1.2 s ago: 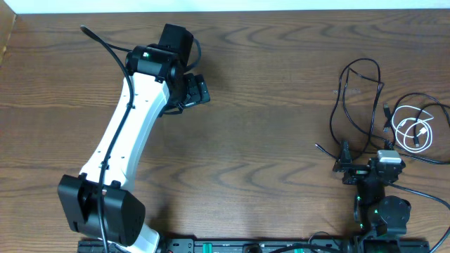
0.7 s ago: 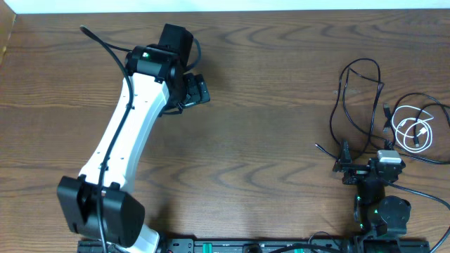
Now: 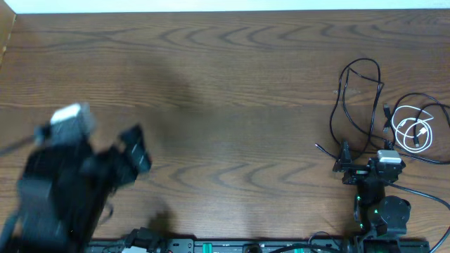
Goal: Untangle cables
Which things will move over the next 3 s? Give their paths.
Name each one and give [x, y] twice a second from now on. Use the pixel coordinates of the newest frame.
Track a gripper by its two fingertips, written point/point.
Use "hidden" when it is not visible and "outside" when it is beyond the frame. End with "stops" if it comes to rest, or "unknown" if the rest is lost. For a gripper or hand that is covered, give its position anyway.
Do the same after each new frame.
robot's left gripper: [95, 137]/[142, 123] [86, 212]/[125, 195] [87, 156]/[120, 147] [109, 135]/[138, 130] [126, 147]/[156, 137] stops

